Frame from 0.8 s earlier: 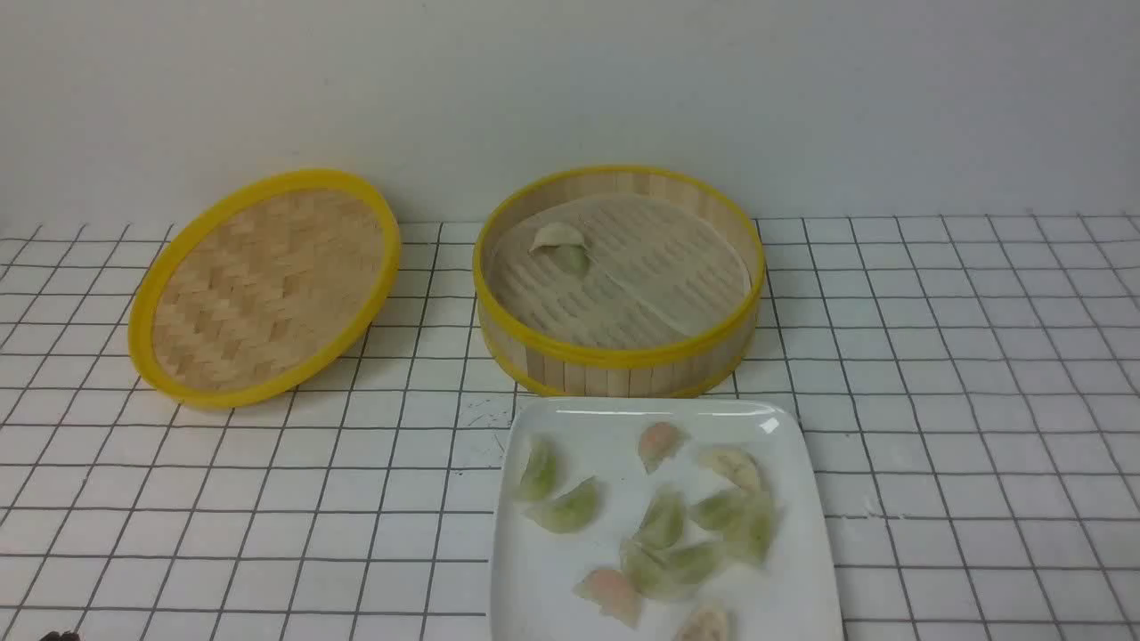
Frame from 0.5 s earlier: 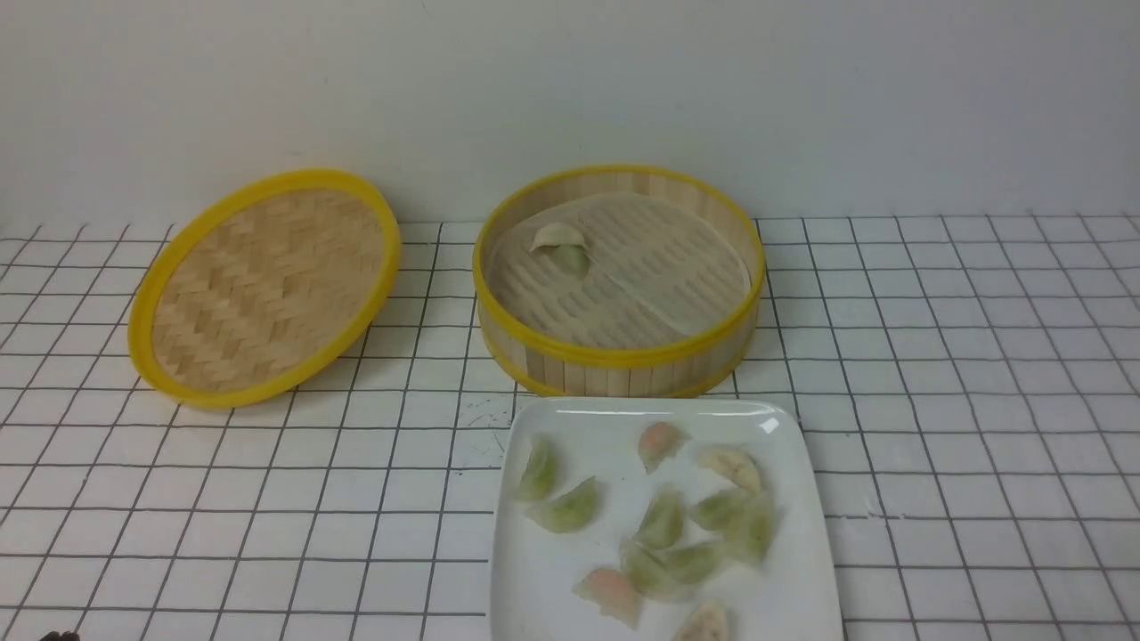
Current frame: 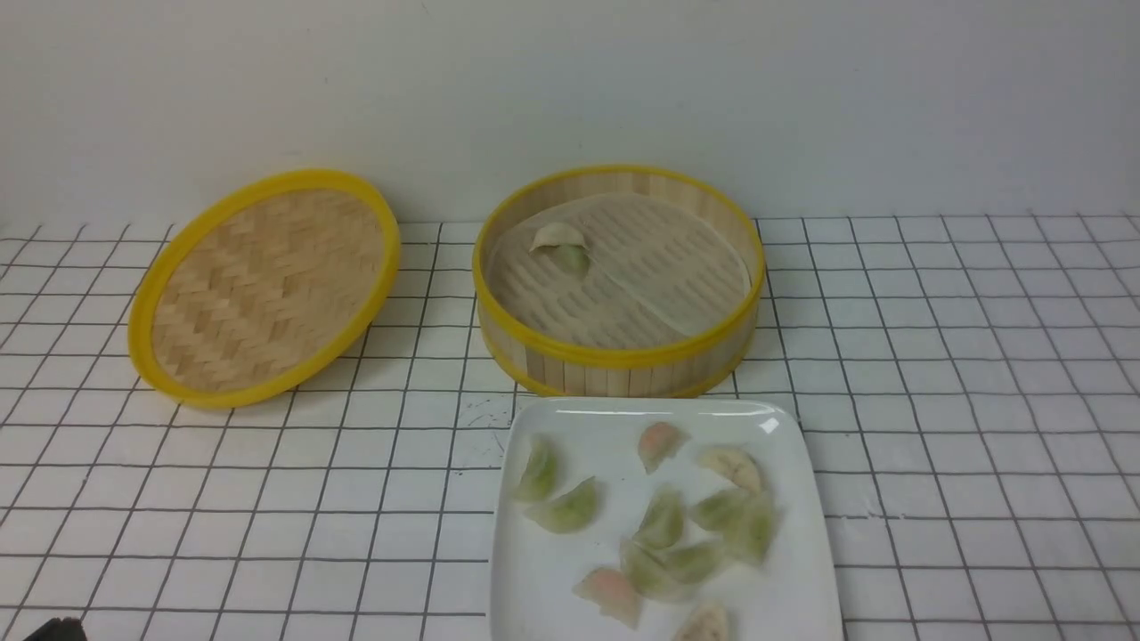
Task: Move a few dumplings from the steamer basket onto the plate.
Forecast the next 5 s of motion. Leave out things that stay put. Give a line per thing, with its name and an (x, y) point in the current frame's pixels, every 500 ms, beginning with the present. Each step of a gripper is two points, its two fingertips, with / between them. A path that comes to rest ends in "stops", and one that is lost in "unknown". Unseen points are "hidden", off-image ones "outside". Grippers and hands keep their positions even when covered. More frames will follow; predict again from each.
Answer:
white dumpling: (559, 239) (559, 239) (559, 239) (559, 239) hidden hidden (557, 219) (568, 175) (591, 380) (599, 524) (590, 554)
robot's left gripper: (74, 639)/(74, 639) outside (247, 195)/(247, 195) (483, 137)/(483, 137) (542, 241)/(550, 246) (547, 214)/(581, 239) (558, 226)/(577, 238) (570, 83)/(592, 92) (602, 359)/(626, 371) (588, 396)/(649, 430) (542, 224)/(591, 239)

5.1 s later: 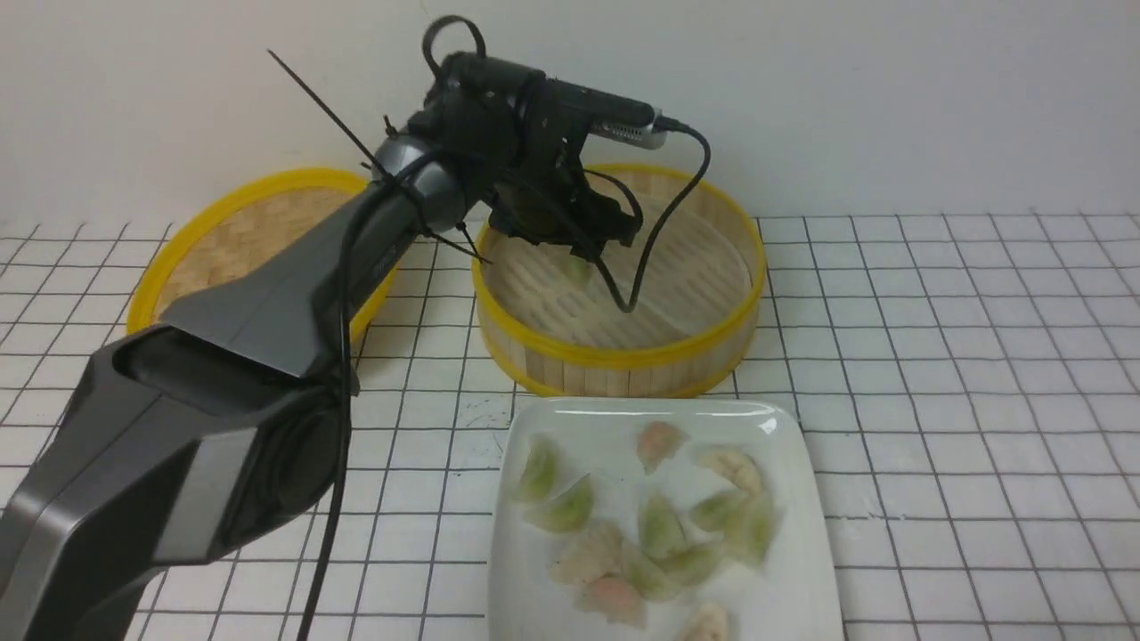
green dumpling: (574, 269) hidden (575, 73) (612, 369) (622, 498) (616, 507) stops
robot's left gripper: (544, 232)/(591, 247) (561, 263)/(577, 270) (568, 76)/(581, 80) (588, 436)/(602, 445) (577, 399)/(615, 423) (417, 174)/(417, 174) outside outside (88, 635)/(88, 635) outside outside

